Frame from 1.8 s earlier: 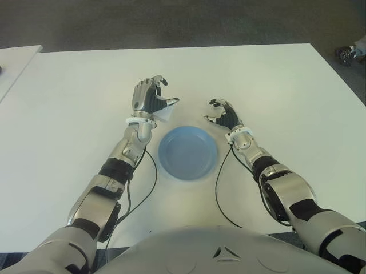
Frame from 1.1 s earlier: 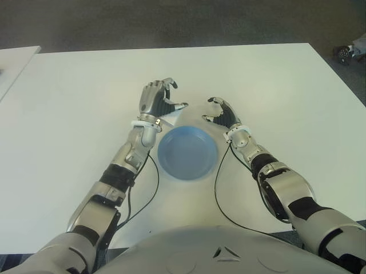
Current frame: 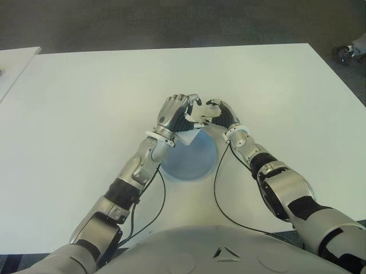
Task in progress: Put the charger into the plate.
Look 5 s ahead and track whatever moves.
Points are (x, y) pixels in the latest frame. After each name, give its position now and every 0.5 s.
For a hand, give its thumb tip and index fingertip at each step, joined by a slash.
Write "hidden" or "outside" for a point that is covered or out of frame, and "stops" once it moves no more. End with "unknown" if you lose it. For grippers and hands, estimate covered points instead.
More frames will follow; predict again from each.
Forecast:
white charger: (187, 133) (187, 138) (181, 143) (171, 143) (178, 147) stops
left robot hand: (208, 124)/(200, 104) (211, 131)/(206, 104) (210, 134)/(205, 100) (210, 134)/(205, 101) (209, 134)/(204, 102) (208, 135)/(203, 103) (207, 134)/(202, 102) (186, 109)/(177, 79) (150, 73)/(139, 54) (142, 81)/(137, 73) (143, 88)/(141, 81)
right robot hand: (201, 117)/(206, 103) (201, 118)/(206, 104) (201, 119)/(206, 103) (201, 120)/(205, 105) (201, 120)/(205, 106) (201, 120)/(205, 106) (201, 120)/(205, 106) (201, 120)/(205, 106) (201, 120)/(205, 105) (202, 120)/(206, 106) (206, 114)/(214, 99)

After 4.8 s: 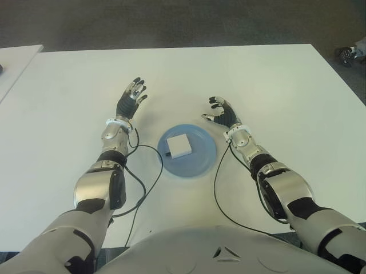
left robot hand: (141, 85)/(139, 79) (147, 93)/(145, 85) (153, 100)/(150, 92) (158, 108)/(152, 96) (156, 109)/(149, 96) (154, 106)/(145, 94) (152, 104)/(142, 94) (153, 105)/(143, 95) (157, 106)/(149, 96) (160, 107)/(152, 97) (160, 108)/(153, 97)
right robot hand: (202, 116)/(209, 100) (213, 111)/(222, 96) (223, 105)/(236, 93) (232, 104)/(245, 93) (235, 106)/(247, 94) (234, 107)/(247, 95) (234, 108)/(245, 95) (233, 108)/(243, 96) (230, 110)/(240, 96) stops

